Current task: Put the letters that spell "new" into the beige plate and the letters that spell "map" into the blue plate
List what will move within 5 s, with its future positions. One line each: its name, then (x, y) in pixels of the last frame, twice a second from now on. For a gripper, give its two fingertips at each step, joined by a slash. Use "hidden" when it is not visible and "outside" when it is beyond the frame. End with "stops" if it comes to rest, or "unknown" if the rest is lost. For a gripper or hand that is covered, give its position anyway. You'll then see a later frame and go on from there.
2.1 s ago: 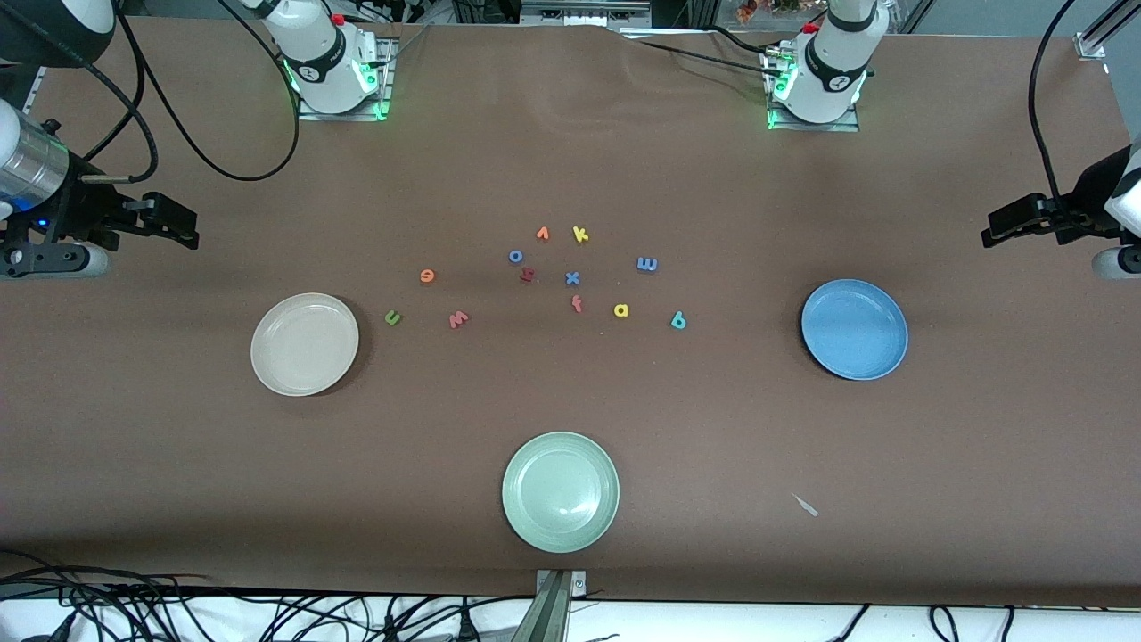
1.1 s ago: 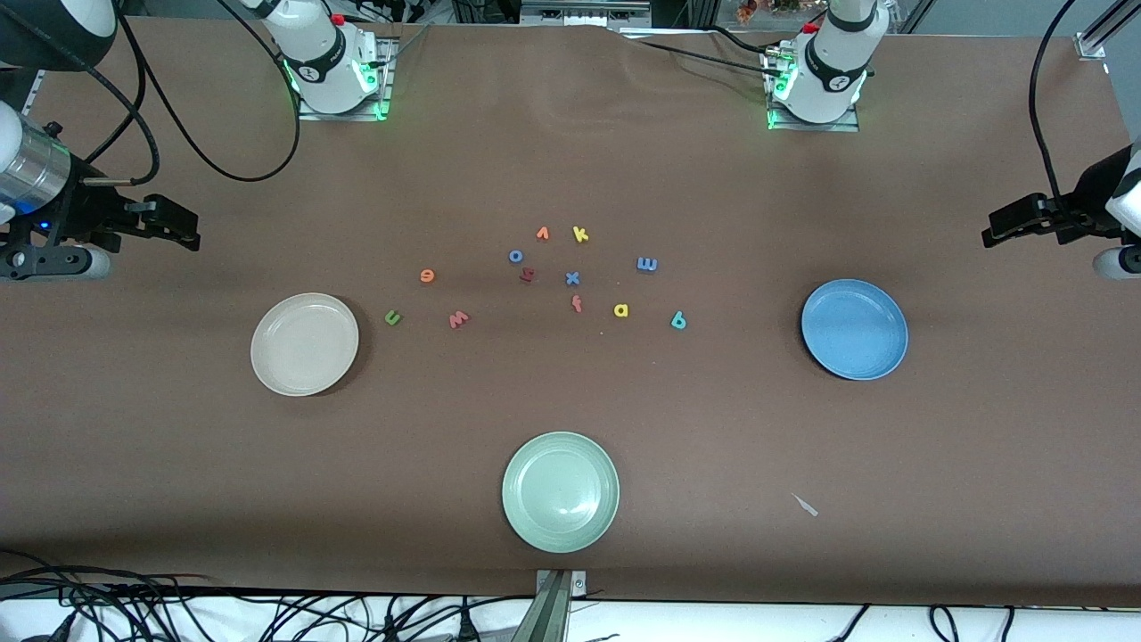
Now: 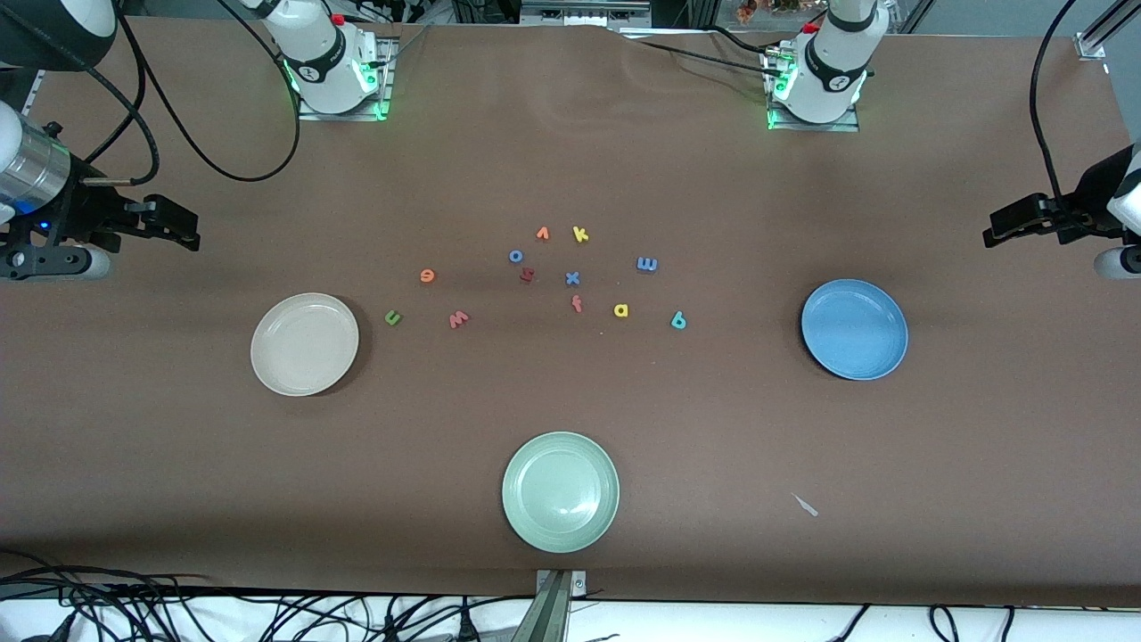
robot's right gripper: (122, 246)/(194, 244) (122, 246)/(194, 244) (122, 246)/(194, 244) (122, 246)/(194, 244) (122, 246)/(194, 244) (122, 246)/(194, 244) (122, 247)/(194, 245) (135, 263)/(205, 260) (160, 288)/(226, 283) (233, 311)/(295, 301) (290, 351)/(344, 342)

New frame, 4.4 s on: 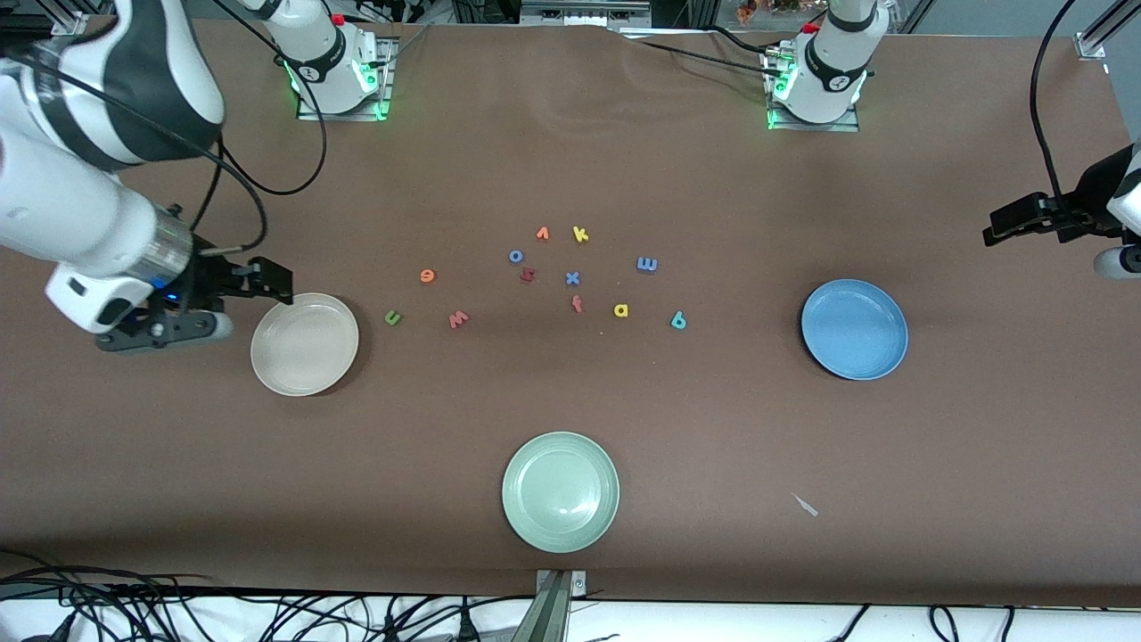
robot's left gripper: (986, 238)/(1056, 234) (986, 238)/(1056, 234) (898, 258)/(959, 252) (766, 303)/(820, 302) (678, 312)/(727, 310) (659, 315)/(701, 315) (665, 315)/(698, 316) (671, 316)/(687, 316) (692, 318)/(707, 318) (783, 324)/(799, 324) (851, 313)/(868, 315)
robot's right gripper: (223, 308)/(286, 298) (281, 346)/(335, 337) (321, 347)/(371, 336) (368, 314)/(414, 324) (377, 312)/(419, 324) (372, 317)/(413, 328) (375, 316)/(412, 326) (384, 318)/(410, 325) (390, 321)/(401, 324) (334, 324)/(347, 325) (282, 328)/(306, 328)

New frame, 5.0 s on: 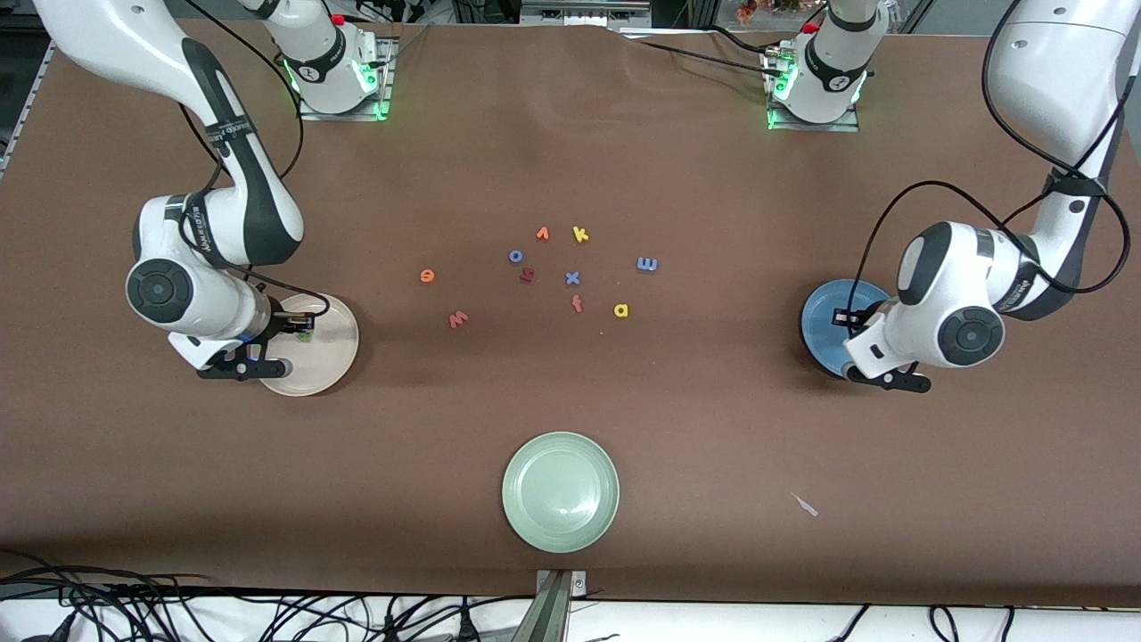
robot's left gripper: (849, 313)/(866, 316) (813, 319)/(859, 325) (683, 324)/(731, 319) (621, 308)/(665, 300) (612, 311)/(654, 303) (611, 313)/(640, 307) (619, 313)/(631, 311) (635, 319)/(648, 316) (739, 332)/(754, 332) (837, 324)/(852, 327) (834, 328)/(867, 336)
robot's right gripper: (282, 329)/(304, 329) (317, 319)/(351, 322) (392, 289)/(424, 297) (413, 276)/(441, 283) (416, 271)/(443, 276) (414, 271)/(441, 276) (416, 276)/(440, 279) (419, 279)/(432, 281) (328, 300)/(343, 299) (302, 304)/(317, 303) (314, 302)/(336, 301)

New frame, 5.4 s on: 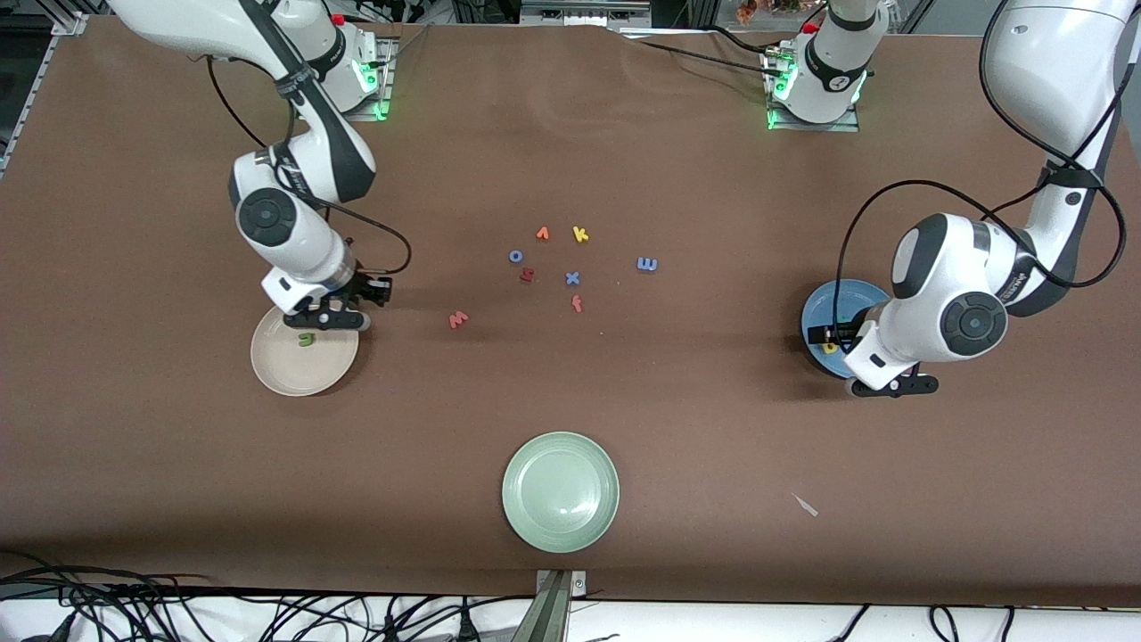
pink letter w: (458, 319) hidden hidden (458, 319) hidden hidden hidden hidden hidden (326, 339) (326, 339)
robot's left gripper: (820, 331)/(871, 328) (768, 334)/(813, 315) (697, 318)/(729, 287) (652, 287)/(675, 250) (642, 278)/(660, 244) (645, 277)/(653, 259) (645, 275)/(651, 264) (647, 277)/(652, 266) (679, 294)/(689, 285) (769, 319)/(783, 314) (861, 321)/(876, 319)
robot's right gripper: (356, 302)/(379, 302) (441, 318)/(467, 319) (446, 326)/(472, 329) (446, 319)/(471, 323) (450, 318)/(466, 321) (415, 321)/(433, 322) (312, 339)/(333, 336) (296, 324)/(318, 321) (286, 323)/(330, 317) (260, 334)/(314, 328) (223, 321)/(283, 315)

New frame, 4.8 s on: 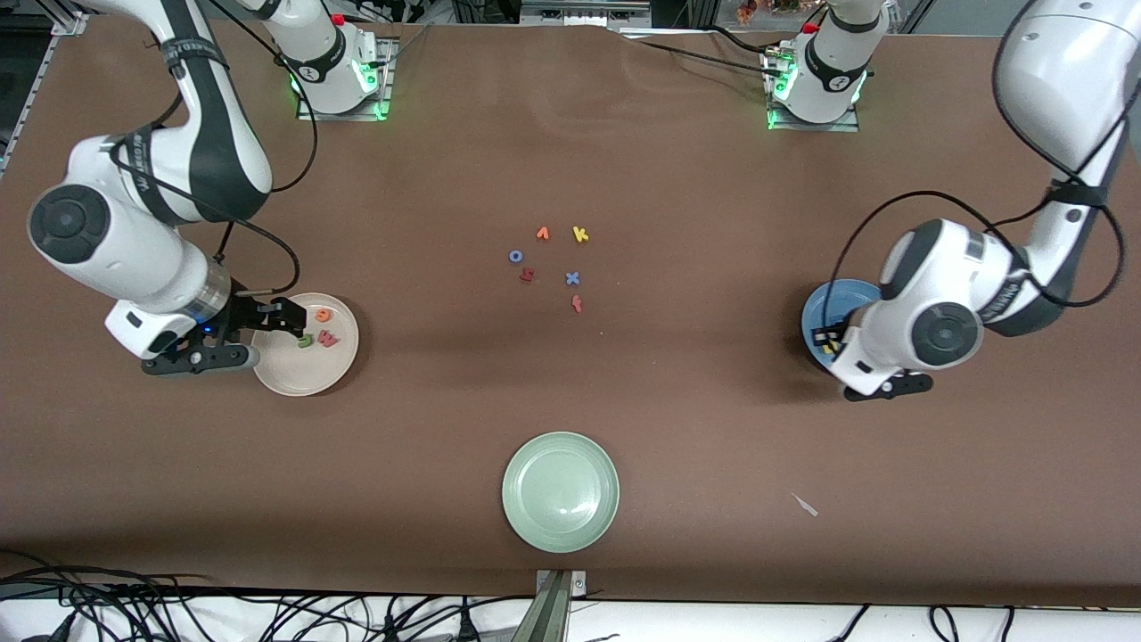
robot's left gripper: (836, 326)/(851, 324) (856, 317)/(881, 315) (873, 333)/(928, 328) (949, 310)/(1009, 306) (994, 242)/(1069, 241) (971, 244)/(1043, 243) stops
robot's right gripper: (238, 337)/(296, 331) (185, 278)/(250, 274) (133, 244)/(202, 241) (112, 233)/(180, 229) (110, 234)/(179, 230) (85, 251)/(162, 248) (96, 251)/(174, 247) (98, 251)/(176, 247) (102, 251)/(179, 246) stops

